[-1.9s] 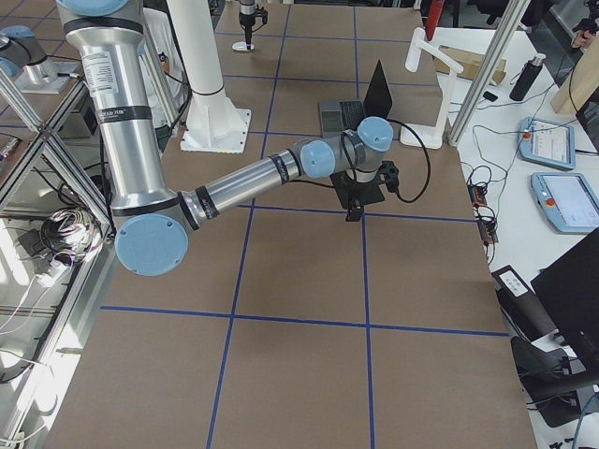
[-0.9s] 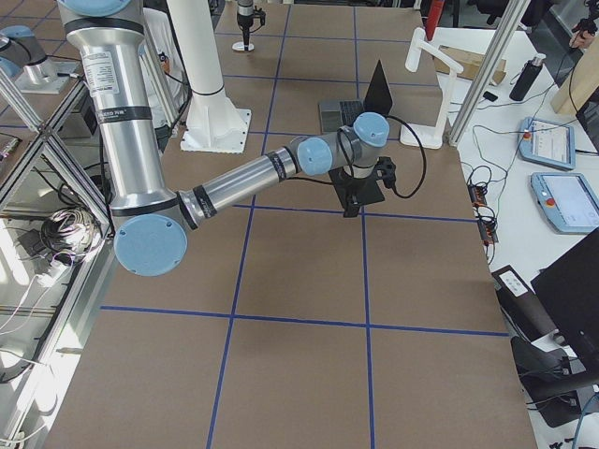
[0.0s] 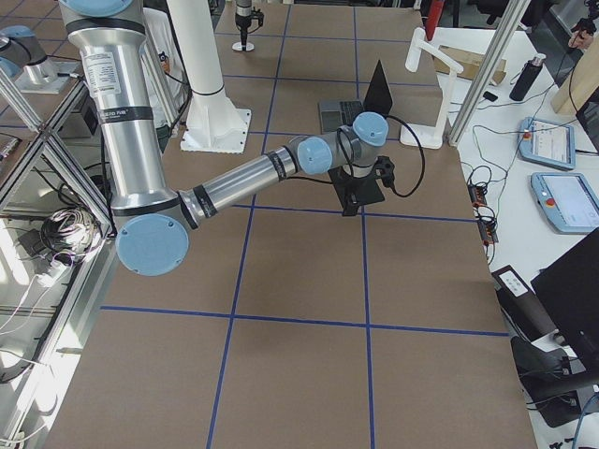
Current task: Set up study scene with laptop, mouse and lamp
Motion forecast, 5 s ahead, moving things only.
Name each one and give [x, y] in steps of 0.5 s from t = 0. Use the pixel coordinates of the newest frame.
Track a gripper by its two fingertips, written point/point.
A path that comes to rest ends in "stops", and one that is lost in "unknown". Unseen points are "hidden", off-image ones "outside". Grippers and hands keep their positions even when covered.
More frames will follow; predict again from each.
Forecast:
white computer mouse: [242, 47] [242, 47] [244, 46] [248, 46] [253, 47] [259, 53] [265, 61] [272, 70] [282, 85] [294, 104] [305, 123]
robot's left gripper: [243, 41]/[242, 49] [242, 42]/[241, 49] [242, 43]/[242, 49] [247, 41]/[247, 47] [253, 42]/[254, 46] [256, 49]/[257, 53] [260, 54]/[260, 58] [270, 69]/[272, 72] [279, 81]/[281, 85] [285, 95]/[288, 100] [296, 116]/[298, 122]

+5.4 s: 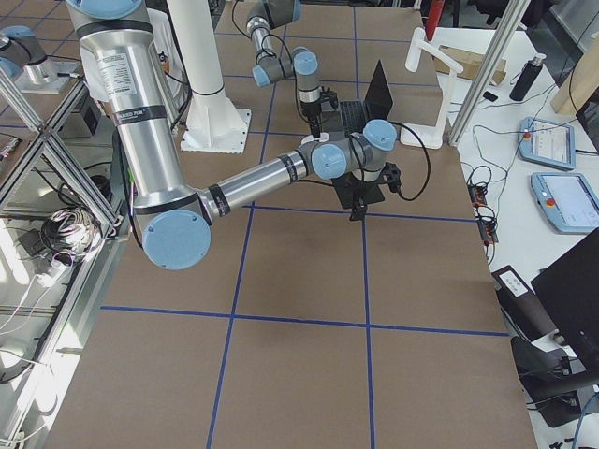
white computer mouse: [314, 139] hidden hidden hidden hidden hidden hidden [351, 169] stops
robot's left gripper: [314, 137]/[316, 145] [336, 153]/[339, 162] [344, 158]/[346, 167] [346, 161]/[349, 170] [347, 161]/[350, 170] [347, 160]/[350, 171] [348, 159]/[351, 171] [356, 148]/[359, 160] [344, 115]/[346, 125] [342, 67]/[339, 75] [349, 23]/[344, 30]
robot's right gripper: [348, 196]/[352, 219] [349, 195]/[353, 218] [349, 194]/[353, 217] [349, 193]/[353, 216] [348, 194]/[353, 218] [348, 195]/[353, 218] [348, 195]/[353, 218] [351, 193]/[356, 217] [356, 189]/[361, 212] [361, 186]/[367, 208] [364, 189]/[369, 213]

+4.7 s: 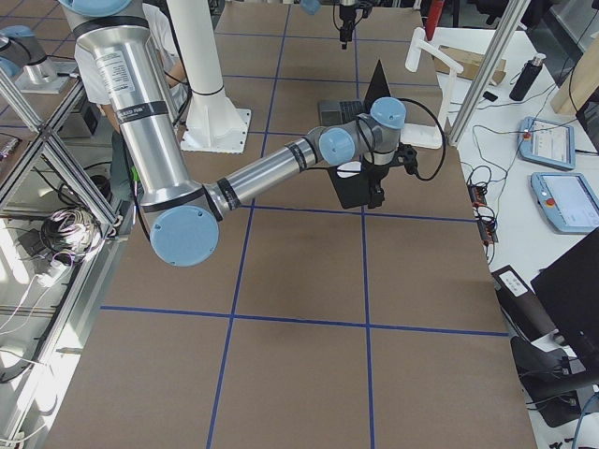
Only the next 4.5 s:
robot's left gripper: [347, 42]/[342, 50] [347, 12]/[342, 19] [343, 1]/[339, 9] outside/[338, 4] outside/[337, 0] stops
robot's right gripper: [365, 184]/[370, 208] [354, 202]/[357, 227] [328, 232]/[329, 259] [321, 245]/[322, 274] [325, 248]/[326, 278] [326, 256]/[327, 285] [330, 261]/[328, 290] [333, 258]/[332, 288] stops

